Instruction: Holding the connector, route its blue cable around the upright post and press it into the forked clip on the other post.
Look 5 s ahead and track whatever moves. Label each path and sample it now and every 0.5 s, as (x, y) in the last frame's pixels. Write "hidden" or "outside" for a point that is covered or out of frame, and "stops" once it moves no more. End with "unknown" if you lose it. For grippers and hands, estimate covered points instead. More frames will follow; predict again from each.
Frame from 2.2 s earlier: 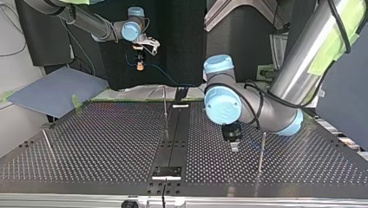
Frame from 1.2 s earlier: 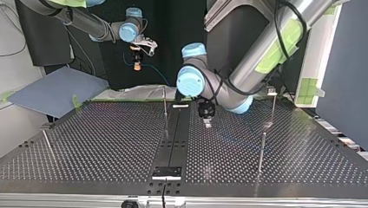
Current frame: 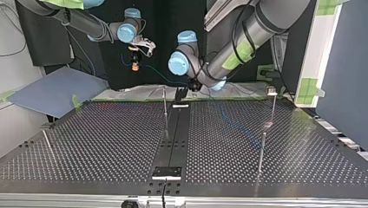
blue cable: (208, 96) (209, 96) (212, 96) (212, 94) (212, 92) (211, 90) (211, 88) (211, 88) (212, 88) (213, 90) (214, 91)
robot's left gripper: (197, 94) (195, 91) (189, 85) (184, 81) (182, 81) (183, 82) (179, 83) (179, 83) (181, 83) (187, 86) (187, 87)
robot's right gripper: (136, 66) (137, 66) (137, 66) (140, 67) (142, 70) (144, 70) (144, 70) (144, 70) (146, 70) stops

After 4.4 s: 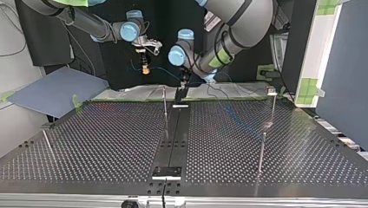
blue cable: (213, 89) (214, 91) (214, 91) (213, 91) (213, 91) (212, 91) (212, 92) (211, 92) (209, 94) (206, 97) (204, 99)
robot's left gripper: (185, 84) (187, 87) (187, 87) (185, 87) (184, 88) (183, 89) (183, 88) (181, 91) (184, 93) (186, 92) (186, 96)
robot's right gripper: (147, 69) (148, 69) (148, 70) (147, 73) (146, 76) (141, 78) (141, 79) (140, 82) (134, 86) (132, 87) (128, 87)

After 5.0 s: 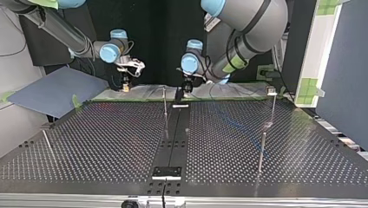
blue cable: (204, 99) (203, 102) (201, 107) (200, 110) (198, 110) (200, 106) (201, 105) stops
robot's left gripper: (186, 96) (188, 100) (190, 105) (192, 109) (192, 109) (184, 103) (180, 95) (179, 94) (174, 89) (171, 84) (170, 83)
robot's right gripper: (128, 87) (126, 90) (122, 93) (117, 97) (109, 97) (112, 97) stops

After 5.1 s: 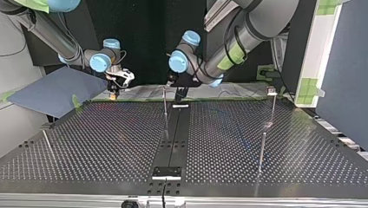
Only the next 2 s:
robot's left gripper: (169, 82) (162, 71) (162, 51) (177, 52) (191, 57)

